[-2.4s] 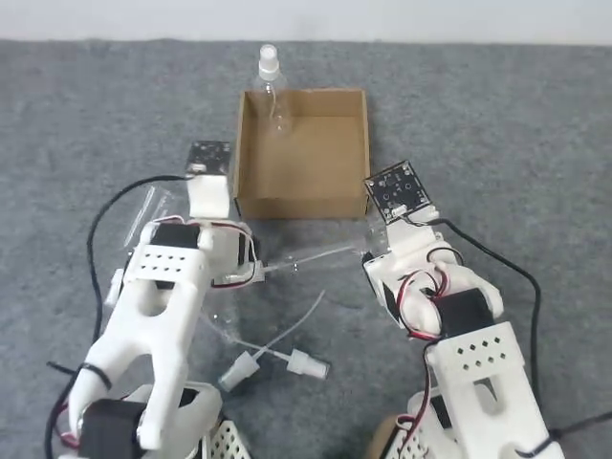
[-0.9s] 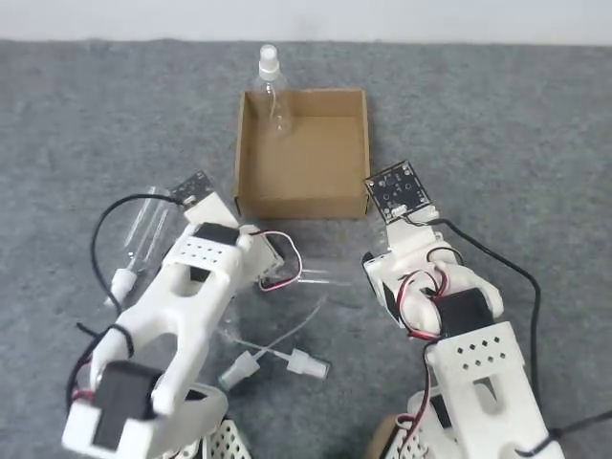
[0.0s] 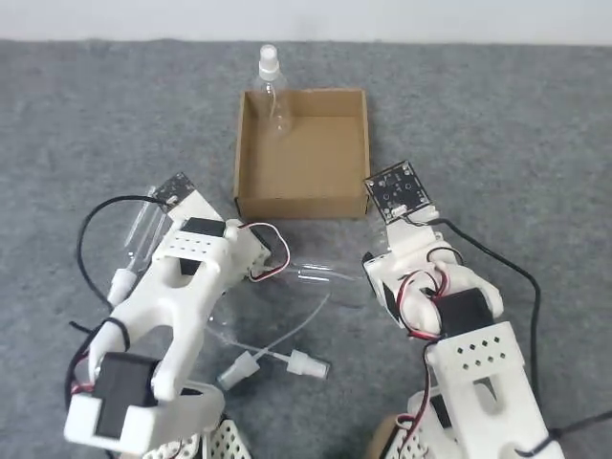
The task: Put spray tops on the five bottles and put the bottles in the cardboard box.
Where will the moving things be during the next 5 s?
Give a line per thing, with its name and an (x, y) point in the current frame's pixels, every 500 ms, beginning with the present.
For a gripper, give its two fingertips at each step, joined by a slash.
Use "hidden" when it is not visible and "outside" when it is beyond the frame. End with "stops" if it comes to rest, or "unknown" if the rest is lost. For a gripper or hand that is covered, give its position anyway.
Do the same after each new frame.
white spray top with tube: (275, 268) (263, 274) (251, 276) (238, 263) (224, 254) (204, 243) (194, 239) (190, 244) (177, 240) (172, 238) (172, 236)
clear plastic bottle: (318, 274) (311, 314) (310, 341) (329, 322) (333, 322) (327, 325) (323, 333) stops
clear plastic bottle: (388, 251) (388, 251) (388, 251) (388, 251) (388, 251) (388, 251) (386, 251) (383, 254) (378, 256) stops
white spray top with tube: (263, 350) (269, 360) (274, 368) stops
white spray top with tube: (283, 357) (277, 366) (272, 374) stops
left gripper: (231, 265)/(240, 253) (230, 261)/(239, 251) (225, 255)/(236, 246) (210, 242)/(220, 232) (196, 231)/(207, 221) (182, 220)/(192, 210) (171, 217)/(180, 208) (162, 216)/(169, 206) (147, 212)/(152, 203) (140, 210)/(145, 201) (140, 209)/(144, 200)
right gripper: (366, 252)/(401, 237) (367, 255)/(401, 239) (367, 256)/(402, 240) (367, 256)/(402, 240) (367, 256)/(401, 240) (366, 254)/(400, 239) (364, 255)/(398, 239) (359, 257)/(394, 240) (353, 260)/(388, 242) stops

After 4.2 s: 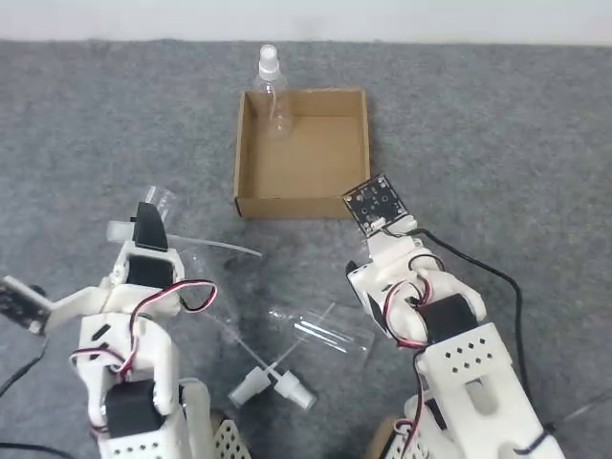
white spray top with tube: (172, 239) (172, 237) (172, 235) (172, 235) (172, 235) (171, 235) (185, 227) (198, 228) (206, 234) (214, 239) (223, 239)
clear plastic bottle: (377, 257) (377, 258) (375, 259) (364, 266) (353, 272) (346, 276) stops
left gripper: (141, 210)/(145, 202) (140, 209)/(145, 201) (140, 208)/(144, 200) (140, 208)/(144, 200) (140, 208)/(144, 200) (139, 208)/(144, 200) (150, 193)/(160, 186) (163, 193)/(172, 185) (171, 199)/(180, 192) (180, 204)/(188, 197) (189, 203)/(199, 197)
right gripper: (350, 261)/(386, 242) (351, 260)/(386, 240) (348, 260)/(384, 239) (335, 267)/(370, 241) (321, 273)/(357, 244) (314, 280)/(347, 247) stops

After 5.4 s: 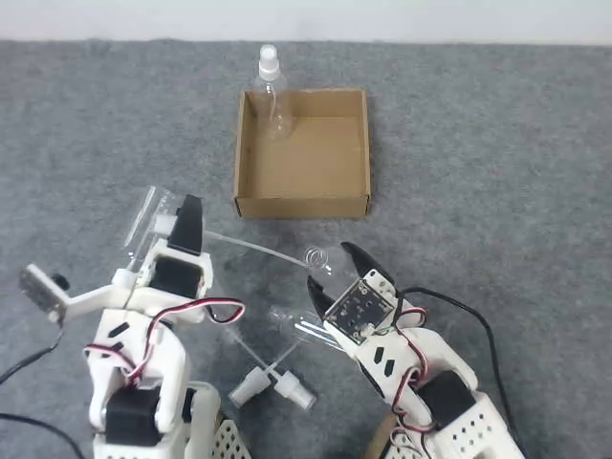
white spray top with tube: (219, 237) (203, 229) (201, 236) (208, 238) (213, 238) (229, 238) (239, 244) (258, 253) (285, 267) (308, 276) (311, 277)
clear plastic bottle: (340, 272) (334, 276) (334, 276) (334, 276) (334, 276) (334, 276) (333, 276) stops
left gripper: (184, 203)/(194, 195) (167, 196)/(177, 188) (165, 203)/(174, 195) (169, 204)/(178, 196) (175, 205)/(185, 198) (191, 204)/(204, 195) (201, 209)/(216, 199) (224, 215)/(240, 206) (257, 226)/(274, 220) (285, 237)/(303, 234) (289, 243)/(318, 242)
right gripper: (309, 275)/(341, 242) (302, 281)/(334, 247) (302, 281)/(334, 247) (302, 281)/(334, 247) (302, 281)/(334, 247) (302, 281)/(334, 247) (301, 281)/(333, 247) (300, 282)/(332, 247) (300, 285)/(331, 251) stops

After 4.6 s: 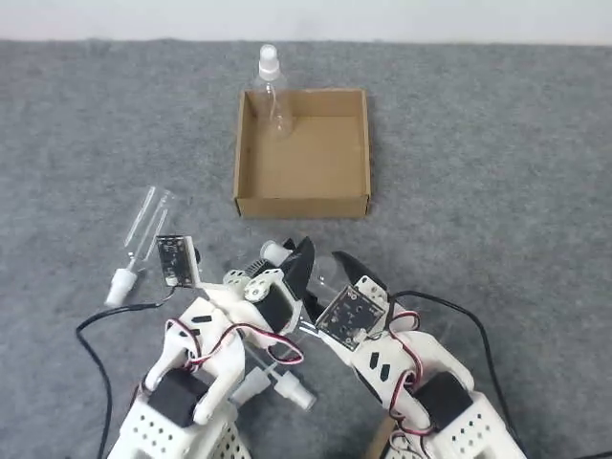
white spray top with tube: (312, 277) (311, 277) (310, 276) (309, 275) (307, 273) (307, 272) (308, 270) (306, 260) (307, 262) (306, 269) (307, 263)
left gripper: (291, 239)/(308, 237) (289, 243)/(320, 243) (287, 248)/(333, 249) (283, 250)/(341, 251) (271, 243)/(334, 241) (258, 238)/(324, 232) (231, 227)/(293, 209) (212, 214)/(271, 191) (226, 214)/(285, 195) (235, 216)/(296, 201) (217, 213)/(277, 193)
right gripper: (301, 287)/(332, 252) (301, 287)/(332, 252) (301, 287)/(332, 251) (301, 287)/(332, 251) (301, 286)/(331, 251) (301, 286)/(331, 251) (300, 283)/(330, 249) (296, 275)/(329, 240) (290, 273)/(324, 240) (286, 278)/(319, 244) (289, 274)/(323, 240)

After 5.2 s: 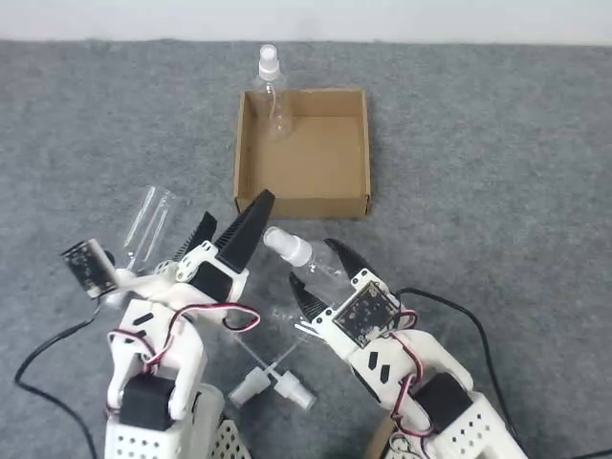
white spray top with tube: (308, 261) (310, 251) (324, 258) (328, 263) (332, 257) (336, 254) (335, 255) (337, 254) (340, 253) (343, 257) (347, 260)
clear plastic bottle: (325, 273) (320, 268) (322, 264) (319, 260) (324, 254) (329, 251) (329, 253) (331, 253) (334, 251) (339, 256) (345, 261)
left gripper: (209, 212)/(270, 190) (199, 211)/(258, 186) (238, 223)/(301, 213) (248, 227)/(313, 220) (235, 224)/(299, 211) (235, 221)/(281, 212) (234, 217)/(252, 215) (220, 218)/(227, 218) (197, 223)/(204, 222) (188, 225)/(195, 224) (188, 225)/(195, 224)
right gripper: (291, 273)/(325, 239) (288, 262)/(325, 234) (289, 263)/(326, 233) (289, 263)/(326, 234) (296, 256)/(333, 231) (302, 254)/(339, 229) (302, 255)/(339, 231) (304, 255)/(341, 231) (308, 252)/(345, 229) (313, 258)/(350, 234) (318, 263)/(357, 237)

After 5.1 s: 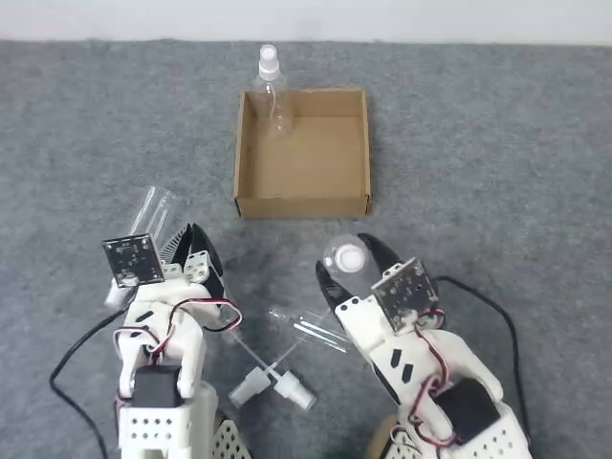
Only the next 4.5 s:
white spray top with tube: (348, 258) (341, 233) (315, 198) (289, 168) (263, 138) (262, 117) (261, 99) (260, 106) (257, 101) (257, 101)
clear plastic bottle: (345, 258) (341, 237) (320, 210) (295, 183) (271, 156) (268, 136) (267, 119) stops
right gripper: (318, 260)/(358, 233) (312, 238)/(354, 209) (295, 210)/(336, 186) (274, 186)/(314, 163) (254, 162)/(292, 141) (250, 138)/(288, 120) (246, 119)/(285, 102) (241, 121)/(286, 107) (239, 117)/(289, 106) (239, 116)/(289, 106)

